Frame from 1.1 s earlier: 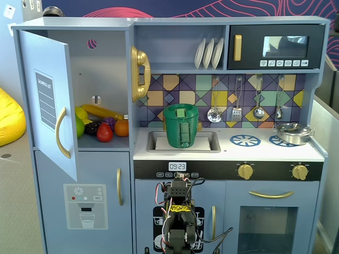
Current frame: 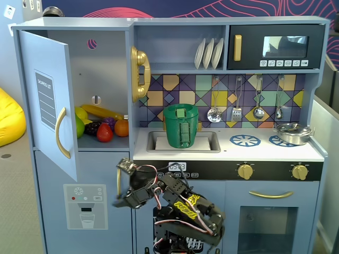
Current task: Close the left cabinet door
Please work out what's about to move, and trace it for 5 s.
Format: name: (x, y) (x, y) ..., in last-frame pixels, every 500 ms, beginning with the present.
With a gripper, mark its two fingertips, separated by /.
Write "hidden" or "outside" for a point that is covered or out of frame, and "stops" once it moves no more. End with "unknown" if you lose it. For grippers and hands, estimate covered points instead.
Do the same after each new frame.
blue cabinet door with shopping list and gold handle: (49, 99) (49, 99) (49, 99) (49, 99) (53, 99) (63, 96) (75, 91) (77, 88) stops
black robot gripper: (115, 202)/(113, 205) (79, 190)/(78, 198) (49, 186)/(49, 196) (33, 184)/(32, 194) (36, 170)/(35, 179) (58, 153)/(56, 160) (90, 136)/(85, 140) (101, 133)/(97, 138) (137, 147)/(134, 149) (165, 183)/(162, 184) (181, 208)/(177, 208)

